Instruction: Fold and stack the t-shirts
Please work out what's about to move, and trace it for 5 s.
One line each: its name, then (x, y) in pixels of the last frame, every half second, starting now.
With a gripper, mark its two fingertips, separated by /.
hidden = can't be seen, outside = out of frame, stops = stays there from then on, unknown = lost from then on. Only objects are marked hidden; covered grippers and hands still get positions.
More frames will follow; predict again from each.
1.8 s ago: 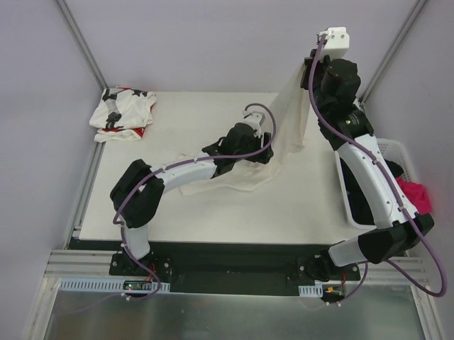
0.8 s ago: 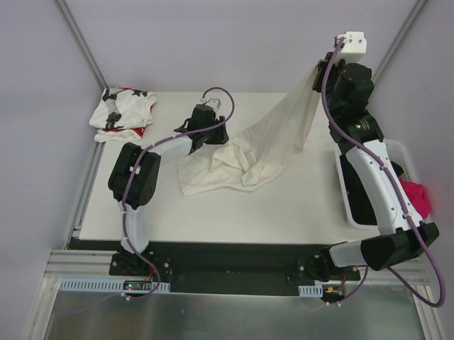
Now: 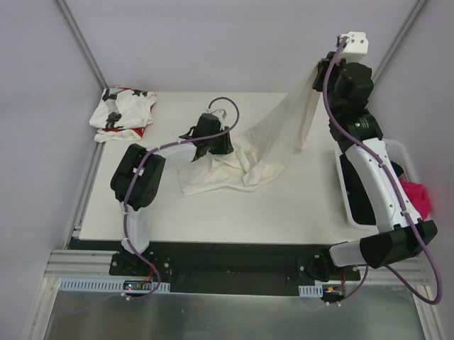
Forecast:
cream t-shirt: (257, 147) (257, 147) (258, 147) (258, 147) (259, 148) (260, 150) (261, 159) (262, 164) stops
robot's left gripper: (228, 149)/(233, 150) (225, 149)/(230, 149) (228, 140)/(231, 141) (228, 147)/(231, 148) (230, 151)/(233, 152) (235, 152)/(236, 152) (243, 163)/(244, 163) (248, 156)/(248, 157) (245, 193)/(246, 193) (246, 199)/(246, 199) (244, 195)/(246, 195)
robot's right gripper: (321, 64)/(321, 64) (322, 65)/(322, 65) (322, 66)/(322, 66) (324, 66)/(324, 66) (321, 67)/(321, 67) (319, 68)/(319, 68) stops

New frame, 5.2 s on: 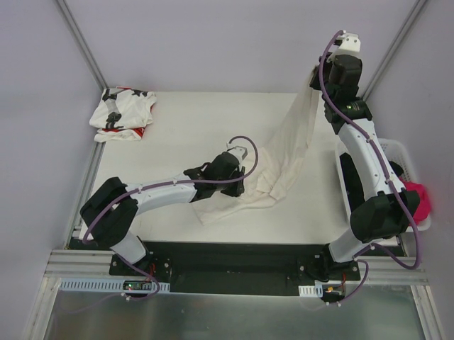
cream t-shirt: (262, 166) (262, 166) (262, 166) (262, 166) (262, 166) (262, 166) (262, 166) (256, 158) (241, 138) (233, 122) (231, 111)
robot's left gripper: (240, 189)/(244, 190) (244, 182)/(248, 183) (255, 169)/(266, 175) (262, 169)/(272, 175) (264, 169)/(273, 175) (264, 171)/(273, 176) (269, 174)/(270, 174) (247, 132)/(248, 132) (204, 46)/(205, 47) (190, 39)/(191, 40) (143, 14)/(144, 14)
robot's right gripper: (317, 70)/(317, 70) (317, 70)/(317, 70) (318, 71)/(318, 71) (319, 73)/(319, 73) (320, 73)/(320, 73) (320, 73)/(320, 73) (321, 74)/(321, 74) (323, 74)/(323, 74) (326, 73)/(326, 73) (323, 65)/(323, 65) (342, 45)/(342, 45)

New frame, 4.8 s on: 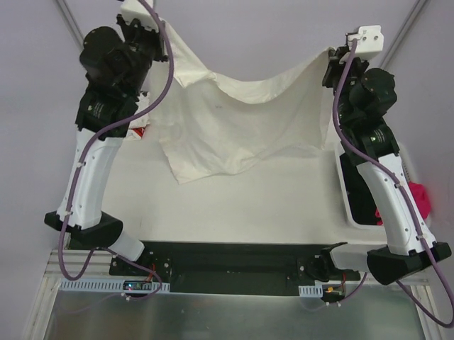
cream t-shirt: (231, 113) (231, 105) (232, 118) (231, 136) (220, 125) (212, 120) (202, 119) (176, 129) (166, 134) (172, 133) (174, 133)
robot's left gripper: (162, 20)/(163, 21) outside outside outside outside outside (142, 22)/(143, 22) (141, 21)/(143, 21) (145, 15)/(146, 15) (145, 9)/(147, 10) (145, 8)/(146, 9)
robot's right gripper: (333, 50)/(333, 50) (376, 17)/(376, 17) outside outside (339, 28)/(339, 28) (354, 68)/(354, 68) (332, 108)/(339, 108) (293, 133)/(299, 133) (245, 166)/(249, 165) (218, 197)/(221, 195) (209, 189)/(214, 187)

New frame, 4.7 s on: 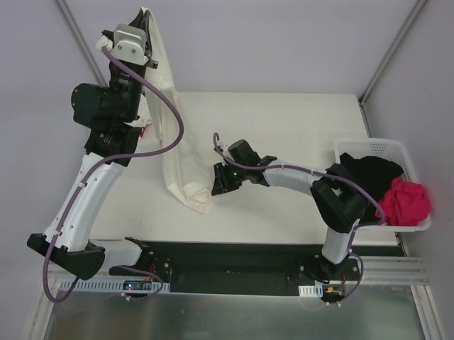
cream t-shirt: (174, 133) (174, 133) (174, 133) (175, 133) (176, 133) (178, 133) (178, 133) (200, 123) (223, 108) (236, 101) (224, 114)
robot's left gripper: (145, 8)/(146, 9) (146, 8)/(147, 8) (145, 3)/(147, 3) (147, 4)/(148, 4) (153, 4)/(154, 5) (153, 3)/(154, 4) (153, 3)/(154, 4) (151, 3)/(153, 4) (158, 17)/(159, 18) (148, 12)/(150, 12) (71, 8)/(73, 9)
robot's right gripper: (212, 194)/(216, 193) (210, 188)/(215, 186) (213, 185)/(218, 183) (210, 178)/(215, 176) (211, 175)/(213, 175) (209, 175)/(212, 174) (211, 175)/(211, 175) (248, 135)/(248, 135) (316, 49)/(316, 49) (359, 27)/(359, 27) (382, 25)/(382, 25)

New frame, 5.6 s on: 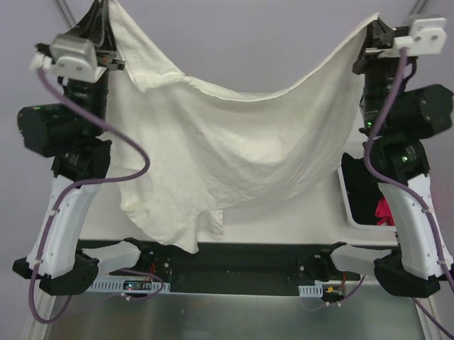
cream t-shirt: (223, 138) (230, 98) (233, 78) (230, 92) (225, 144) (226, 160) (233, 112) (241, 90) (245, 89) (248, 89) (252, 89)
robot's right gripper: (371, 17)/(371, 17) (331, 17)/(331, 17) (352, 15)/(352, 15) (391, 4)/(391, 4) outside outside outside outside outside outside outside

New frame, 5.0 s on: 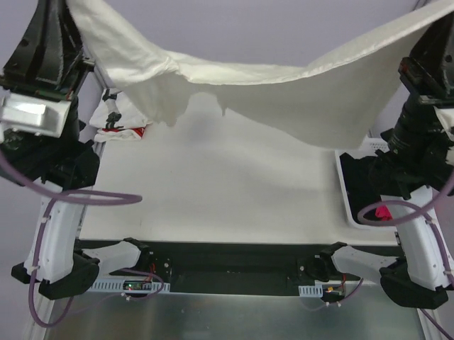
cream t-shirt: (252, 89) (232, 148) (219, 128) (219, 133) stops
robot's left gripper: outside outside outside outside (143, 28)/(166, 36) (170, 82)/(193, 89) (171, 140)/(185, 137) (174, 119)/(187, 116) (179, 120)/(188, 118) (184, 118)/(184, 118) (166, 113)/(179, 108)
robot's right gripper: outside outside outside outside (386, 38)/(400, 39) (312, 81)/(326, 80) (279, 135)/(289, 136) (277, 136)/(286, 138) (276, 132)/(285, 134) stops

